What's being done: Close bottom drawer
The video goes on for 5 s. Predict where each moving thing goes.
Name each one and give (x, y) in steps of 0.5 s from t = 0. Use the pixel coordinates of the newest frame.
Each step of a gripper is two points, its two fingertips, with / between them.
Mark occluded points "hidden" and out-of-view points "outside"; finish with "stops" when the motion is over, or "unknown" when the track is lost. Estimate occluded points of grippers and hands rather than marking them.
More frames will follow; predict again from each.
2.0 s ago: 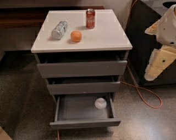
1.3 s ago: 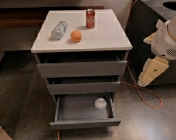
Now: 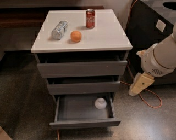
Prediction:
robot gripper: (132, 94)/(137, 54) (124, 102)/(129, 64) (116, 110)/(120, 74) (109, 116)/(113, 83) (103, 121)/(108, 89) (99, 125)/(104, 93) (98, 124)/(104, 93) (98, 127)/(102, 97) (98, 129)/(101, 101) (97, 125)/(99, 110) (97, 121)/(97, 118)

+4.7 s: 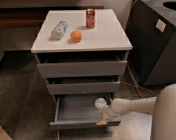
gray drawer: (85, 111) (85, 111) (85, 111) (85, 111) (85, 111) (85, 110) (85, 107) (84, 104) (84, 100) (84, 97) (84, 95)
small white bowl: (101, 104) (101, 104) (101, 104) (101, 104) (101, 104) (101, 103) (100, 100) (100, 97) (99, 93) (99, 91) hidden
robot gripper: (97, 124)/(98, 113) (97, 122)/(97, 119) (97, 126)/(97, 123) (96, 127)/(97, 125) (95, 128)/(96, 126) (95, 127)/(95, 124) (94, 124)/(95, 122) (95, 120)/(95, 117) (95, 114)/(96, 112) (95, 110)/(96, 108) (95, 106)/(95, 104)

